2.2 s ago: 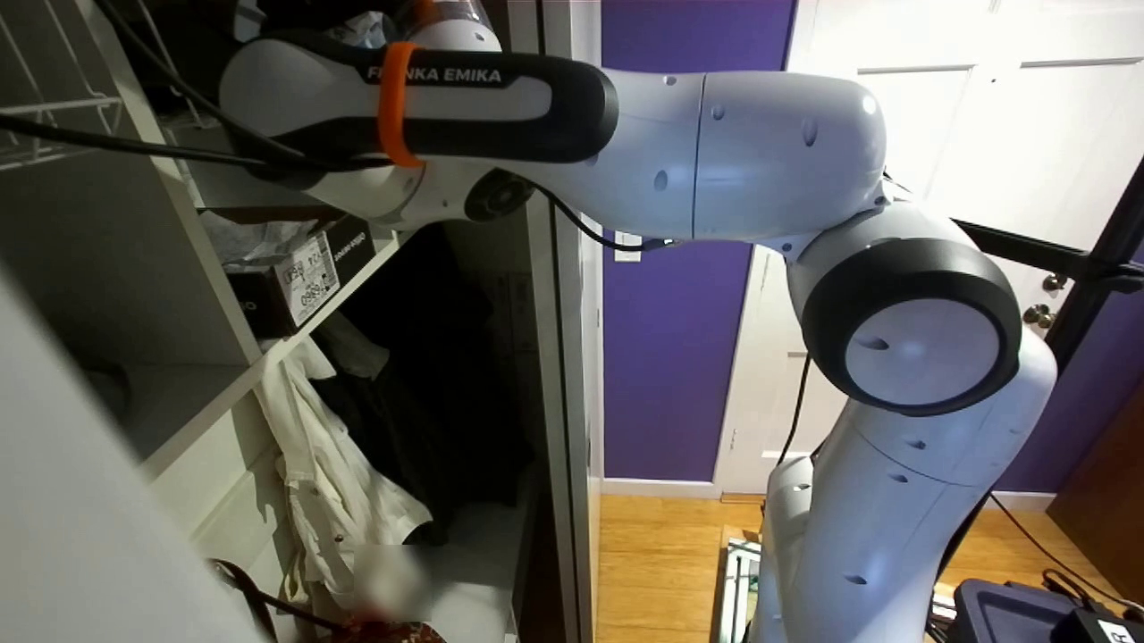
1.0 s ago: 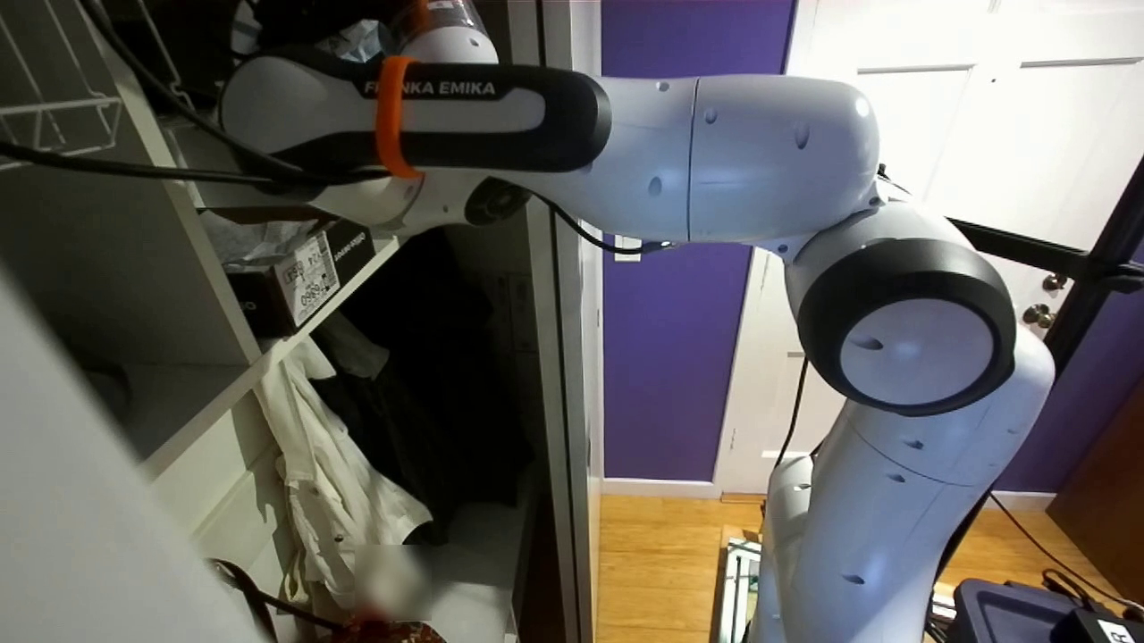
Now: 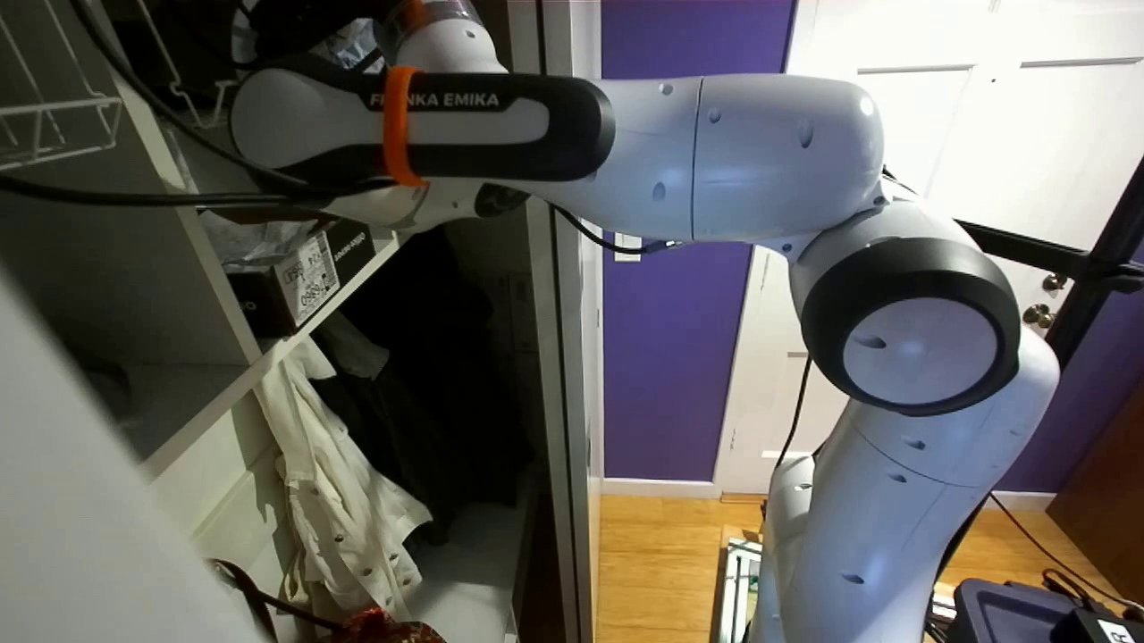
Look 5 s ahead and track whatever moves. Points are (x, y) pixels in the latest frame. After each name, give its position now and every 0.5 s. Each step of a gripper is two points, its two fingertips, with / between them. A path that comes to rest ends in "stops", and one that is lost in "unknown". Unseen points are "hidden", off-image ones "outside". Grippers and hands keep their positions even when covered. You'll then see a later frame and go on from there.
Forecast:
light grey printed garment: (300, 57) (302, 54) (322, 57) (317, 55) (313, 52) (300, 46) (274, 35) (250, 25) (246, 26) (242, 27) (236, 32)

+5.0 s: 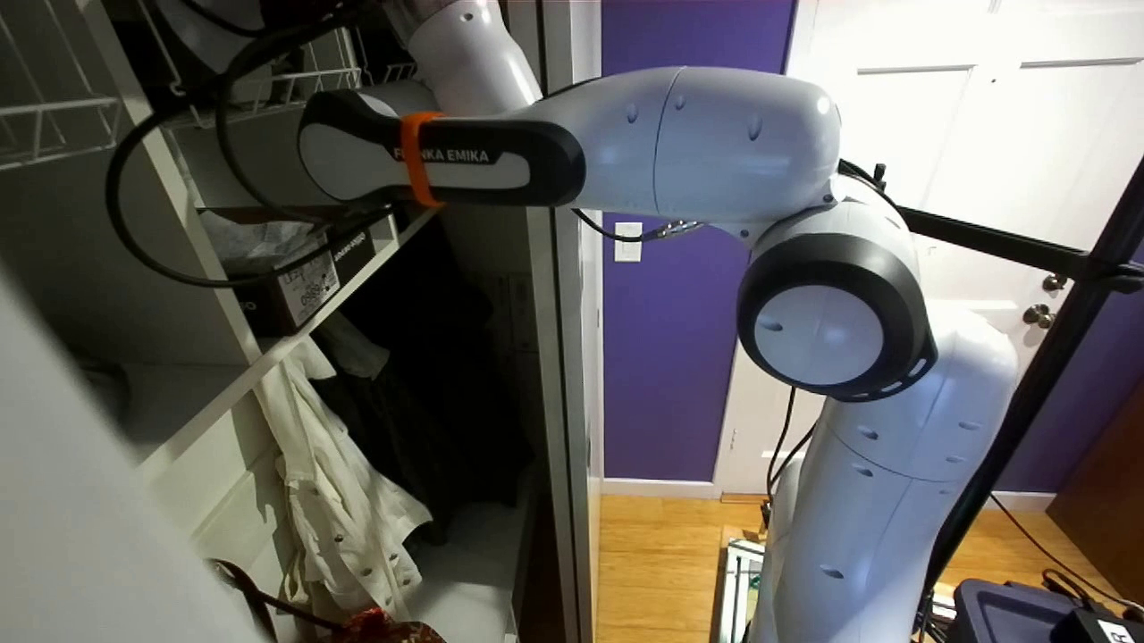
light grey printed garment: (236, 32) (239, 37) (247, 41) (247, 41) (255, 40) (263, 39) stops
gripper: outside outside outside outside outside outside outside outside outside outside (271, 23)/outside

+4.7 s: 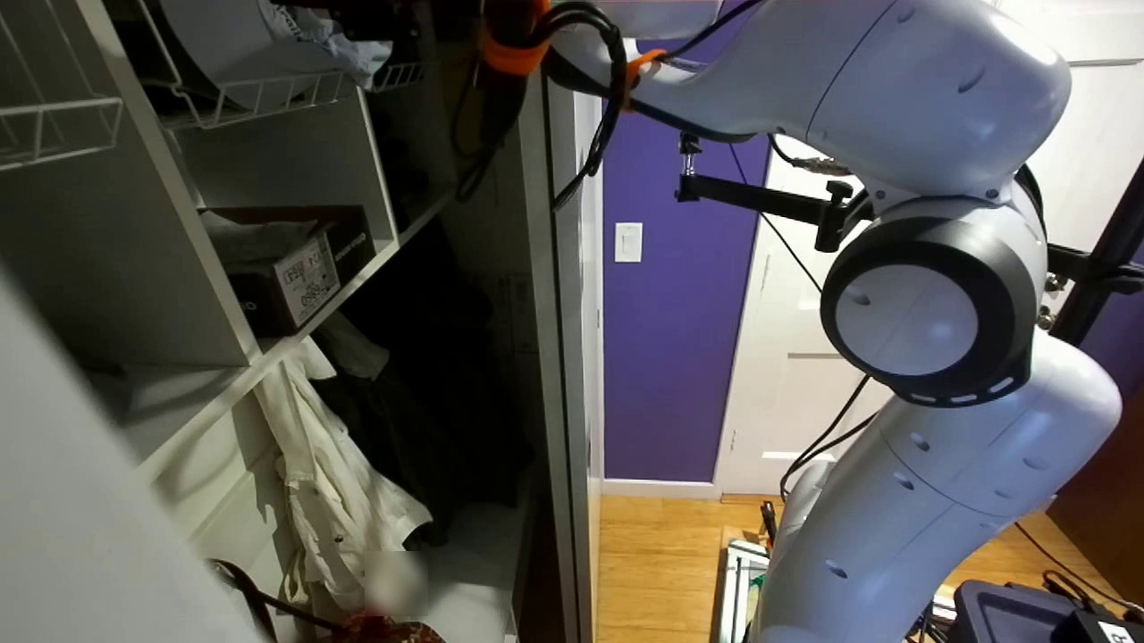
light grey printed garment: (265, 39) (265, 39) (265, 39) (265, 39) (265, 39) (265, 39) (257, 42) (247, 44) stops
gripper: outside (291, 52)/outside (308, 91)/(268, 76) (297, 87)/(281, 84) (326, 46)/(326, 46) (295, 12)/(294, 12) (254, 13)/(254, 14) (217, 19)/(216, 20) (192, 25)/(191, 26) (219, 23)/(199, 38) outside/(237, 27)

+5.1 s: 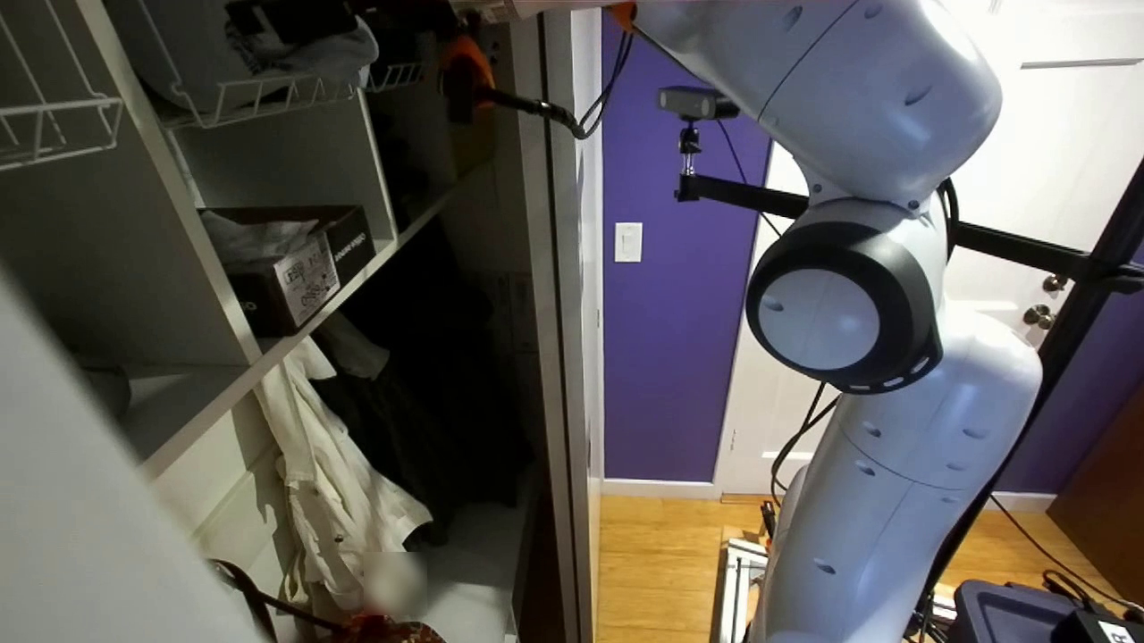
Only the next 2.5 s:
gripper: outside/(237, 21) outside/(287, 11) outside/(348, 1) (356, 3)/(302, 18) (368, 6)/(313, 21) (368, 6)/(313, 22)

